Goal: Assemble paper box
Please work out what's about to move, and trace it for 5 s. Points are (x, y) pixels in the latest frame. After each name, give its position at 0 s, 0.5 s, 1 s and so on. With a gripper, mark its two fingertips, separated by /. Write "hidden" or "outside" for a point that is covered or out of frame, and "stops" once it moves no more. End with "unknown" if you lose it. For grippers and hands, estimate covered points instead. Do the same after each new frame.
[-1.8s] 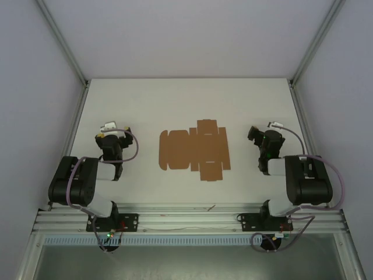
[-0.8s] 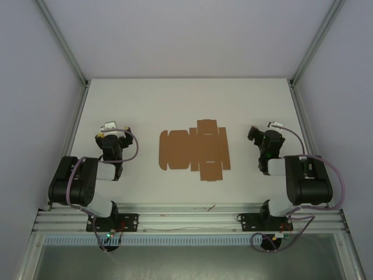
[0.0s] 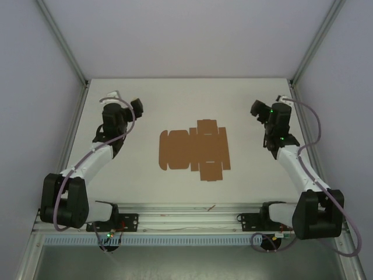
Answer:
brown cardboard box blank: (196, 150) (196, 150) (196, 148) (197, 146) (198, 143) (198, 141) (197, 142) (197, 143) (196, 128) (195, 109) (195, 104)
robot's left gripper: (119, 104)/(139, 100) (148, 134)/(164, 129) (156, 143)/(171, 137) (162, 144)/(176, 138) (168, 141)/(179, 134) (177, 129)/(182, 127) (185, 126)/(189, 126) (181, 133)/(182, 133) (178, 116)/(179, 116) (174, 112)/(174, 112) (173, 110)/(173, 110)
robot's right gripper: (254, 104)/(273, 108) (217, 134)/(222, 135) (221, 141)/(222, 141) (221, 141)/(221, 141) (222, 140)/(222, 140) (222, 140)/(222, 140) (222, 139)/(222, 139) (222, 140)/(227, 141) (227, 123)/(236, 125) (223, 118)/(229, 117) (225, 109)/(227, 108)

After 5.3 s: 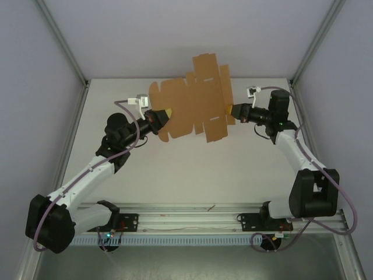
brown cardboard box blank: (195, 103) (195, 111) (195, 149) (194, 147) (195, 146) (195, 145) (193, 143) (192, 143) (192, 142) (189, 140) (189, 140)
robot's left gripper: (172, 111)/(173, 111) (158, 117)/(172, 118) (147, 129)/(165, 126) (171, 105)/(187, 103) (181, 113)/(195, 111) (187, 119)/(199, 117) (195, 120)/(201, 117) (185, 123)/(194, 120) (145, 132)/(161, 128) (153, 134)/(166, 134) (167, 134)/(175, 136)
robot's right gripper: (226, 109)/(226, 109) (226, 115)/(226, 115) (213, 132)/(213, 132) (207, 126)/(207, 126) (207, 122)/(207, 122) (208, 120)/(208, 120) stops

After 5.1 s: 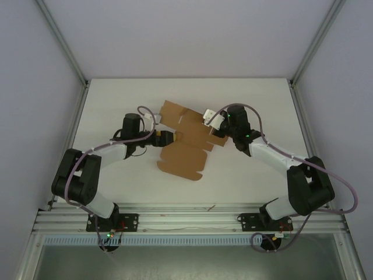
brown cardboard box blank: (189, 139) (189, 138) (189, 138) (187, 147) (191, 150) (194, 149) (194, 149) (193, 148) (193, 147) (192, 145) (192, 144)
robot's left gripper: (170, 135)/(177, 137) (175, 132)/(179, 133) (177, 132)/(178, 132) (175, 133)/(176, 133) (175, 142)/(178, 141) (157, 136)/(170, 135) (154, 108)/(167, 120) (169, 118)/(173, 130) (169, 128)/(170, 129) (172, 126)/(172, 126) (179, 131)/(180, 132)
robot's right gripper: (207, 118)/(207, 118) (207, 119)/(207, 119) (207, 118)/(207, 118) (197, 138)/(197, 138) (199, 133)/(199, 133) (201, 130)/(201, 130) (199, 130)/(199, 130) (200, 130)/(200, 130) (200, 130)/(200, 130) (201, 126)/(201, 126) (199, 125)/(199, 125)

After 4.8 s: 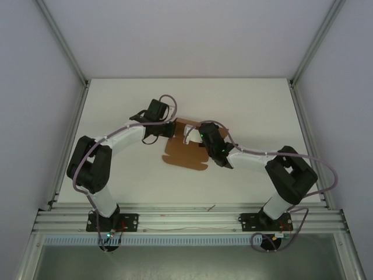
brown cardboard box blank: (191, 143) (192, 144) (194, 145) (195, 146) (196, 147) (197, 149) (195, 140) stops
robot's left gripper: (176, 129)/(177, 129) (176, 132)/(182, 133) (153, 120)/(172, 120) (152, 119)/(167, 117) (167, 135)/(175, 136) (170, 136)/(179, 138) (160, 121)/(170, 123) (165, 126)/(174, 128) (170, 130)/(180, 134) (171, 131)/(182, 136) (166, 133)/(178, 138)
robot's right gripper: (199, 125)/(199, 125) (201, 126)/(201, 126) (202, 128)/(202, 128) (202, 127)/(202, 127) (202, 128)/(202, 128) (202, 126)/(202, 126) (199, 116)/(199, 116) (196, 117)/(196, 117) (197, 119)/(197, 119) (198, 120)/(198, 120) (196, 122)/(196, 122)

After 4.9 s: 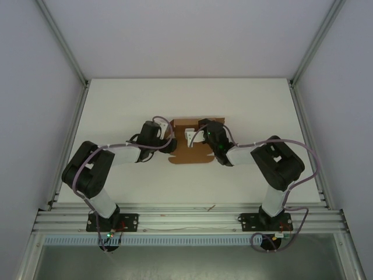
brown cardboard box blank: (194, 139) (193, 139) (194, 139) (195, 139) (197, 136) (195, 135) (193, 134) (191, 133) stops
robot's left gripper: (166, 137)/(178, 142) (141, 124)/(161, 126) (154, 130)/(169, 133) (167, 130)/(180, 135) (173, 127)/(186, 133) (177, 124)/(187, 129) (178, 122)/(182, 123) (176, 119)/(177, 119) (175, 120)/(176, 120) (181, 123)/(181, 123) (179, 119)/(181, 119)
robot's right gripper: (196, 121)/(196, 121) (195, 121)/(195, 121) (195, 121)/(195, 121) (196, 121)/(196, 121) (198, 120)/(198, 120) (197, 120)/(197, 120) (197, 120)/(197, 120) (198, 124)/(196, 111) (220, 105)/(237, 87) (209, 119)/(216, 108) (206, 119)/(206, 118)

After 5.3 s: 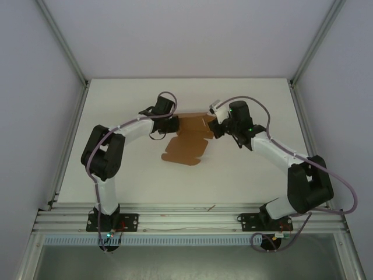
robot's left gripper: (178, 126)/(179, 126) (174, 128)/(179, 128) (176, 128)/(181, 128) (178, 125)/(178, 125) (174, 126)/(179, 126) (168, 127)/(177, 127) (175, 130)/(178, 129) (180, 128)/(181, 128) (172, 122)/(173, 122) (169, 122)/(170, 122) (172, 123)/(173, 124)
robot's right gripper: (205, 122)/(205, 122) (203, 127)/(203, 127) (202, 126)/(202, 126) (202, 126)/(202, 126) (203, 125)/(203, 125) (204, 128)/(205, 127) (206, 130)/(207, 129) (208, 131)/(211, 127) (219, 112)/(239, 104) (206, 122)/(223, 111) (200, 128)/(215, 115)

